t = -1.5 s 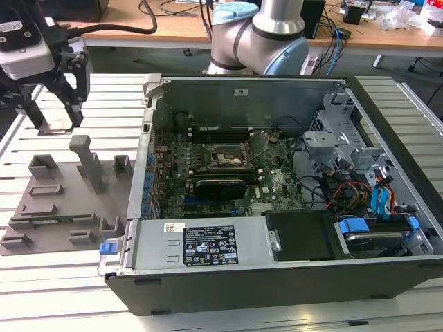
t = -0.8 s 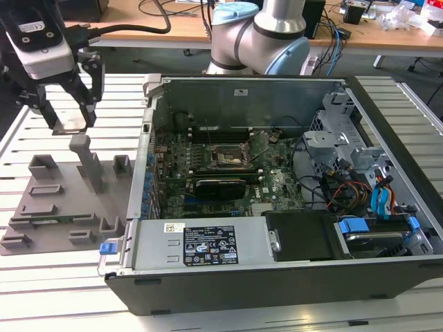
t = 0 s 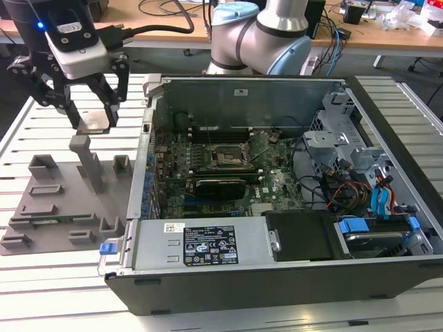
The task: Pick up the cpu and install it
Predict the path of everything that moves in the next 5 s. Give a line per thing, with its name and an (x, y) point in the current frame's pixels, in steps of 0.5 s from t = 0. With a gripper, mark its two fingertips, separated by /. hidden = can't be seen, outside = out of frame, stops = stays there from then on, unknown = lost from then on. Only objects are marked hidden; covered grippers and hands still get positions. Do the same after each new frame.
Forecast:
silver square CPU: (93, 122) (102, 122) (111, 122) (120, 122) (128, 123) (136, 123) (146, 123) (159, 124) (172, 123) (187, 123) (202, 122)
gripper: (119, 143)/(90, 146) (126, 143)/(98, 145) (137, 142)/(108, 145) (144, 142)/(115, 145) (150, 142)/(121, 145) (158, 142)/(129, 145) (168, 142)/(140, 145) (177, 142)/(150, 145) (186, 143)/(159, 145) (205, 139)/(179, 141) (215, 138)/(189, 140)

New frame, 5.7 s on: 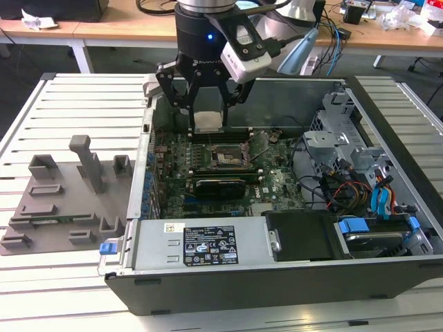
silver square CPU: (208, 122) (214, 122) (218, 122) (223, 121) (227, 121) (230, 121) (233, 120) (236, 120) (238, 120) stops
gripper: (221, 138)/(195, 140) (226, 137)/(201, 139) (231, 137)/(206, 139) (234, 137)/(209, 139) (238, 134)/(213, 136) (239, 131)/(216, 133) (242, 131)/(219, 133) (245, 131)/(223, 133) (247, 131)/(225, 133) stops

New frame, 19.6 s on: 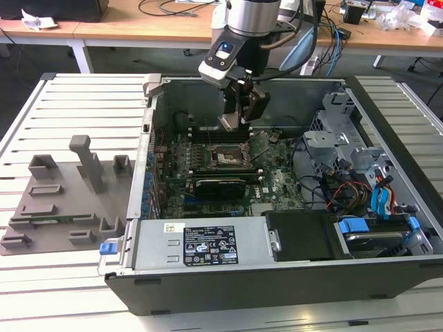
gripper: (240, 140)/(229, 125) (239, 140)/(229, 125) (238, 140)/(230, 125) (237, 140)/(231, 125) (236, 140)/(231, 124) (235, 140)/(231, 124) (235, 140)/(231, 125) (235, 143)/(231, 127) (235, 145)/(231, 130) stops

